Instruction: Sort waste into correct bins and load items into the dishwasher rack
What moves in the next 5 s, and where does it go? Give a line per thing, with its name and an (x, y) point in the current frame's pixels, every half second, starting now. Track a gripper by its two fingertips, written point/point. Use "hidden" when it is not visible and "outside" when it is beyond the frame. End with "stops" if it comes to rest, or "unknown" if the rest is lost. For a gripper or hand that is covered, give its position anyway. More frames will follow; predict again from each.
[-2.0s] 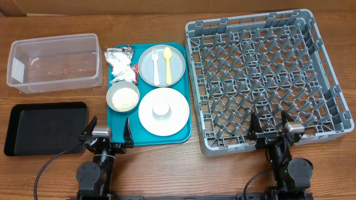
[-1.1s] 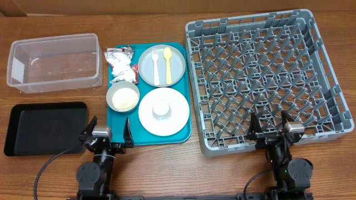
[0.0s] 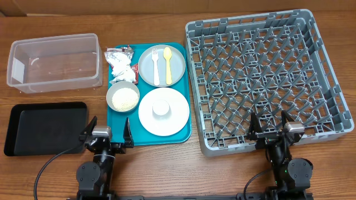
robot's right gripper: (253, 113)/(282, 111) (253, 113)/(282, 111) (253, 113)/(282, 111) (253, 113)/(282, 111) (244, 117)/(270, 107) (250, 99)/(277, 96) (234, 74)/(260, 75) (162, 104)/(187, 93) (147, 113)/(166, 101) (151, 116)/(169, 103) (154, 114)/(167, 104)

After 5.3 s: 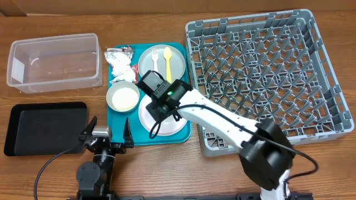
white cup: hidden hidden (249, 68) (274, 84) (273, 97) hidden (274, 97) stops
robot's right gripper: (157, 113)/(170, 103) (172, 82)/(189, 74) (252, 54)/(271, 56) (274, 75)/(292, 80) (268, 83)/(290, 90) (217, 55)/(239, 55) (165, 84)/(184, 81) (154, 83)/(174, 78) (149, 72)/(169, 67) (154, 68)/(170, 64) (157, 66)/(172, 62)

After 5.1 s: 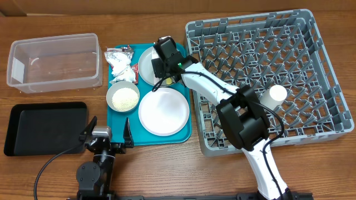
yellow spoon: (168, 65) (168, 65) (168, 66) (170, 67) (181, 55) (193, 53) (200, 61) (198, 64) (196, 67) stops
robot's right gripper: (157, 66)/(172, 62) (163, 67)/(170, 65) (167, 67)/(171, 66) (167, 69)/(170, 68) (165, 54)/(168, 53) (201, 53)/(204, 52) (195, 63)/(205, 61) (175, 65)/(182, 63) (148, 73)/(159, 68) (150, 72)/(159, 68) (157, 72)/(159, 71)

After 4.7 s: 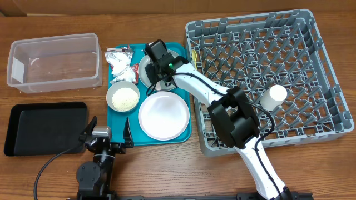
white fork: (154, 72) (161, 73) (169, 44) (195, 64) (202, 74) hidden (202, 74) stops
robot's right gripper: (153, 71)/(157, 69) (159, 72)/(161, 72) (175, 51)/(177, 50) (199, 60)/(202, 60) (194, 71)/(206, 68) (161, 109)/(170, 102) (155, 137)/(162, 130) (150, 134)/(157, 127) (151, 135)/(156, 129) (150, 136)/(155, 130) (146, 137)/(151, 131)

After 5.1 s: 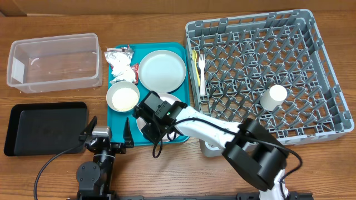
pale pink plate: (161, 117) (163, 116) (164, 115) (165, 113) (164, 107) (162, 98) (162, 78) (223, 46) (244, 43) (252, 48) (258, 52)
robot's right gripper: (147, 138)/(152, 133) (148, 137)/(150, 134) (149, 135)/(150, 134) (149, 131)/(149, 131) (147, 124)/(147, 124) (145, 115)/(145, 115) (141, 100)/(141, 100) (215, 44)/(215, 44) (248, 47)/(248, 47) (245, 51)/(246, 51) (256, 49)/(256, 49)

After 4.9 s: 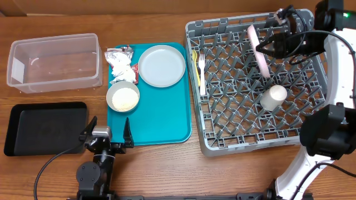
grey plate: (162, 66) (162, 66) (162, 66) (162, 66) (162, 66) (162, 66) (162, 65) (161, 65) (162, 62) (163, 54) (157, 39)
robot's right gripper: (256, 49)/(256, 49) (256, 47)/(256, 47) (262, 45)/(265, 45) (210, 52)/(215, 49) (157, 82)/(164, 74) (164, 87)/(167, 77) (166, 93)/(168, 83) (165, 86)/(165, 86) (164, 87)/(164, 87) (162, 75)/(162, 75) (147, 61)/(147, 61)

